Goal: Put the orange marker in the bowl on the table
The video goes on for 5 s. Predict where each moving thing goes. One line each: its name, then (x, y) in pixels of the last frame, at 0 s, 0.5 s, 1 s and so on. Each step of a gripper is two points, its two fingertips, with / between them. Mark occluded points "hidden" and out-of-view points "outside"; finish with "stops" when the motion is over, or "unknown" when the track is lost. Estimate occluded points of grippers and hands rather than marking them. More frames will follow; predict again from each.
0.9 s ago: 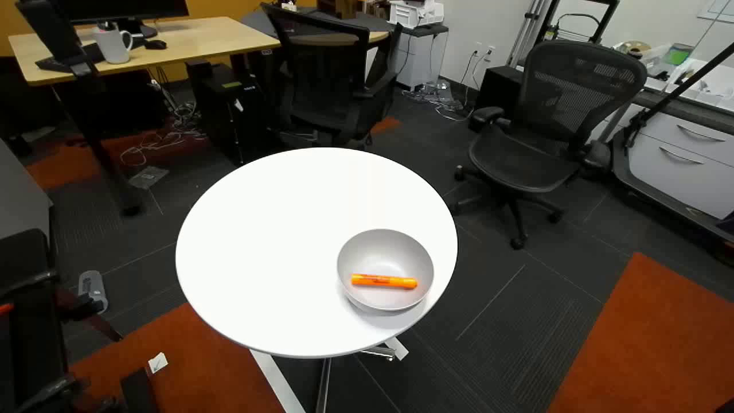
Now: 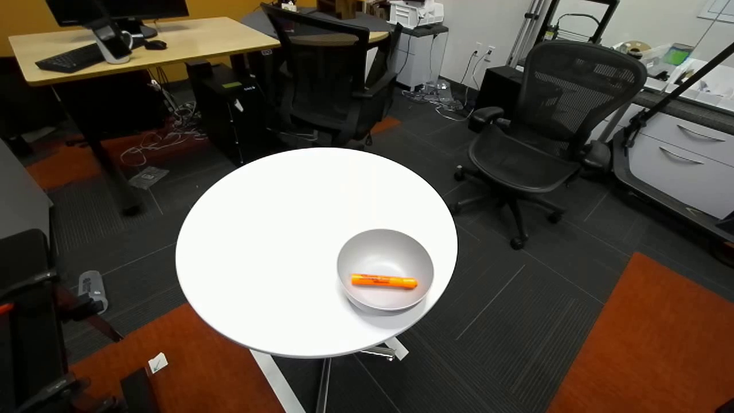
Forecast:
gripper: (127, 53)/(117, 36) outside (272, 7)/outside (329, 95)/(337, 57) (358, 174)/(370, 132) (335, 201)/(351, 161) (335, 203)/(352, 163) (345, 221)/(359, 180) (364, 245)/(374, 205) (371, 272)/(380, 232) (373, 286)/(380, 248)

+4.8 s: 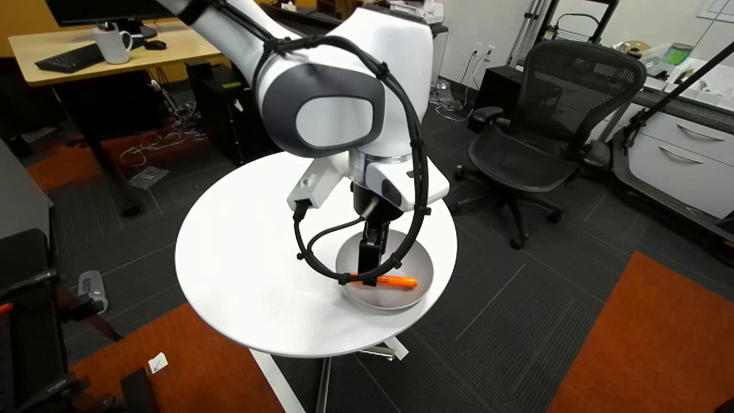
orange marker: (384, 281) (384, 281) (384, 281) (384, 283) (384, 279) (385, 256) (376, 234) (340, 215) (302, 201) (277, 202) (276, 211)
gripper: (372, 282)/(380, 243) (376, 291)/(380, 253) (373, 303)/(375, 266) (378, 301)/(378, 278) (382, 292)/(382, 284) (388, 273)/(388, 266) (382, 237)/(381, 230) (348, 217)/(347, 211) (302, 206)/(300, 200) (272, 203)/(269, 199) (279, 217)/(276, 213)

